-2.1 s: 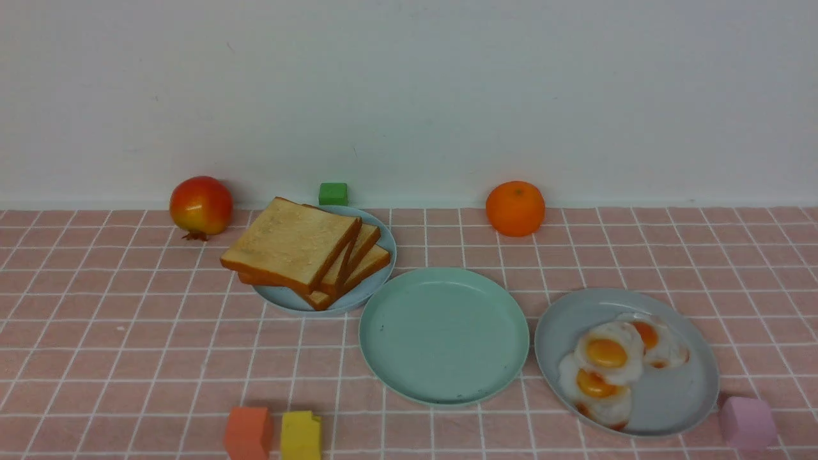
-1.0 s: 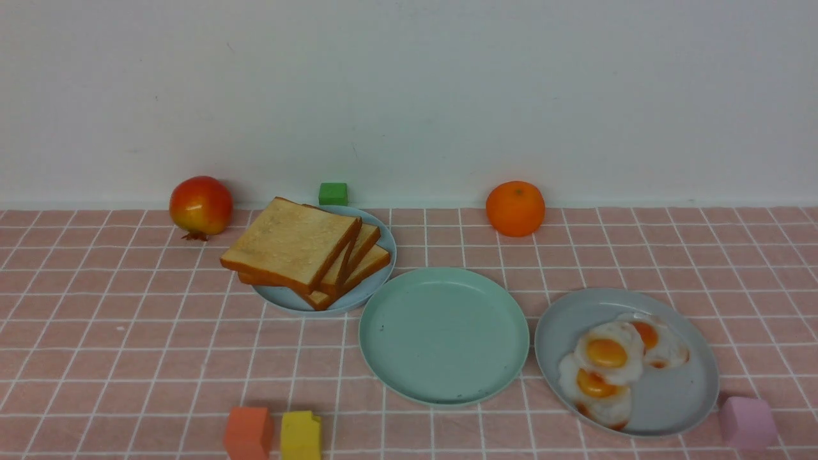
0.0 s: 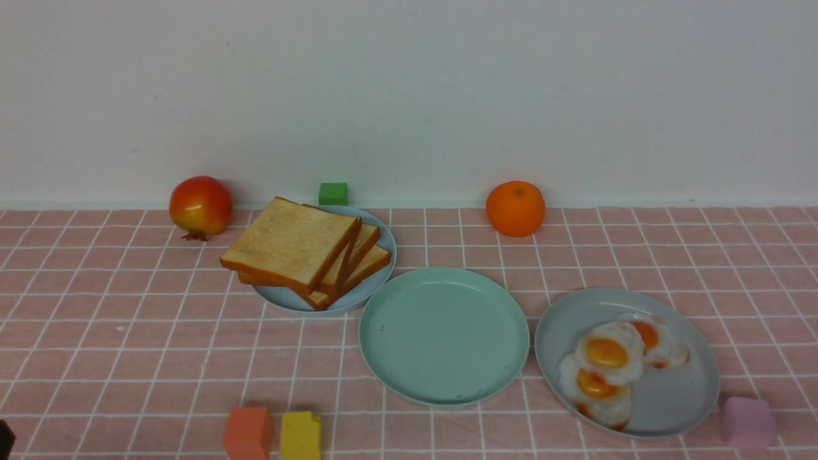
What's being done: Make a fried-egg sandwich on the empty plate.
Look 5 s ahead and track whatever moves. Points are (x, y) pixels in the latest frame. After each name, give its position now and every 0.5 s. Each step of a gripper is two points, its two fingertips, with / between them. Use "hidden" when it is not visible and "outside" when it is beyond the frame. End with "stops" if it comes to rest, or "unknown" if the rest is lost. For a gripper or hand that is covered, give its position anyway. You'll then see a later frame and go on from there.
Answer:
toast slice: (291, 244) (291, 244) (291, 244) (291, 244) (291, 244) (291, 244) (292, 245) (335, 246) (406, 247) (449, 298) (442, 322)
robot's left gripper: outside outside outside (127, 291)/(152, 277) (190, 249)/(209, 236) (217, 272)/(244, 243) (233, 273)/(249, 253) (241, 254)/(246, 247) (291, 181)/(296, 174) (396, 285)/(404, 280) (389, 309)/(405, 298)
robot's right gripper: outside outside outside outside (733, 398)/(757, 398) (709, 375)/(731, 379) (701, 368)/(721, 374) (701, 370)/(721, 375) (723, 385)/(746, 387) (740, 391)/(765, 390) (748, 372)/(774, 372)

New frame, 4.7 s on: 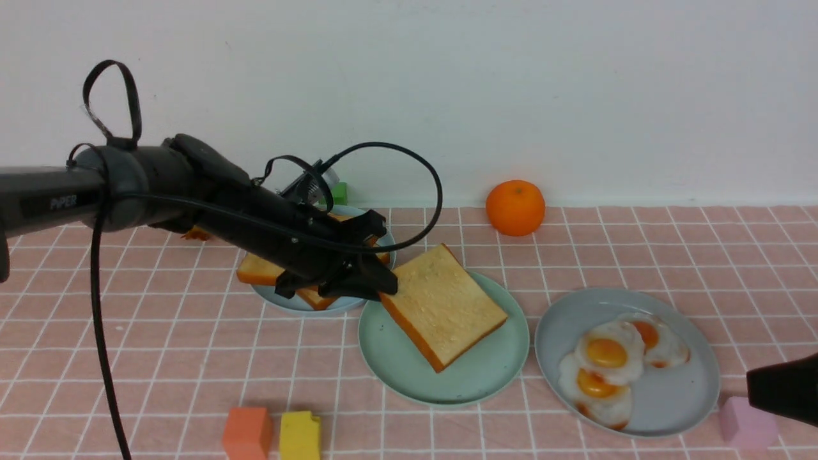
toast slice: (442, 308) (442, 332) (442, 336) stops
fried egg: (610, 353) (610, 353) (610, 353) (610, 353) (609, 352) (605, 349) (597, 345) (588, 338) stops
robot's left gripper: (393, 296)/(401, 291) (376, 322)/(413, 302) (267, 249)/(319, 243) (263, 230)/(300, 225) stops
robot's right gripper: (743, 390)/(769, 389) (774, 350)/(807, 356) (665, 323)/(700, 352) (625, 340)/(656, 370) (620, 364)/(644, 389) (627, 370)/(633, 376) (635, 350)/(637, 352) (638, 341)/(638, 341) (613, 287)/(647, 300) (594, 296)/(626, 291) (577, 329)/(608, 325)

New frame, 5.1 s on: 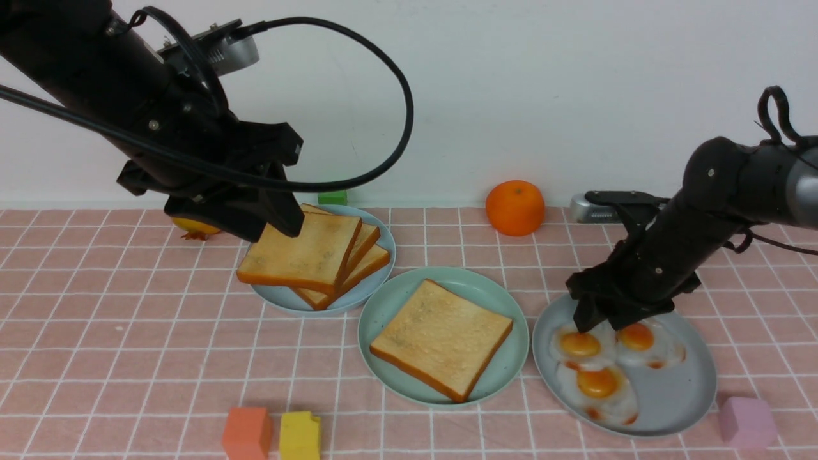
toast slice: (300, 250) (300, 250) (300, 250) (300, 250) (300, 250) (300, 250) (300, 250) (300, 250) (301, 245) (302, 237) (303, 228)
fried egg: (583, 342) (583, 343) (594, 343) (562, 323) (498, 295) (460, 317) (445, 327) stops
fried egg: (597, 388) (596, 389) (608, 394) (616, 396) stops
fried egg: (642, 341) (642, 341) (655, 345) (663, 348) stops
grey plate: (624, 363) (623, 363) (636, 366) (645, 368) stops
robot's left gripper: (265, 233)/(302, 227) (264, 233)/(301, 228) (263, 232)/(300, 227) (263, 231)/(300, 227) (261, 232)/(298, 228) (260, 232)/(297, 228) (260, 232)/(297, 228) (232, 246)/(267, 239) (224, 278)/(253, 255) (247, 285)/(272, 259) (258, 279)/(263, 273)
robot's right gripper: (575, 331)/(606, 327) (591, 328)/(607, 329) (625, 325)/(631, 326) (625, 302)/(630, 303) (518, 264)/(522, 266) (465, 285)/(470, 286) (454, 294)/(478, 298) (526, 240)/(564, 238) (511, 299)/(551, 286) (490, 304)/(527, 292) (499, 313)/(528, 303)

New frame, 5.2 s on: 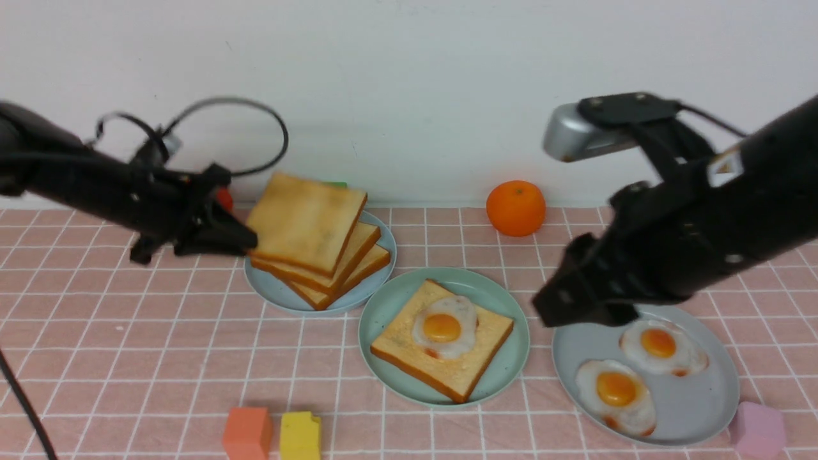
toast slice: (303, 225) (407, 284) (447, 309) (445, 311) (444, 322) stops
robot's left gripper: (252, 248)/(258, 243) (355, 296)/(361, 293) (386, 321)/(393, 318) (387, 325)/(394, 321) (387, 347)/(395, 343) (379, 347)/(403, 334) (311, 275)/(337, 267) (329, 301)/(336, 302) outside outside outside
robot's right gripper: (537, 313)/(565, 297) (602, 318)/(629, 295) (602, 318)/(629, 295) (603, 319)/(630, 296) (603, 321)/(631, 298) (603, 315)/(632, 295) (680, 324)/(689, 318) outside outside stops

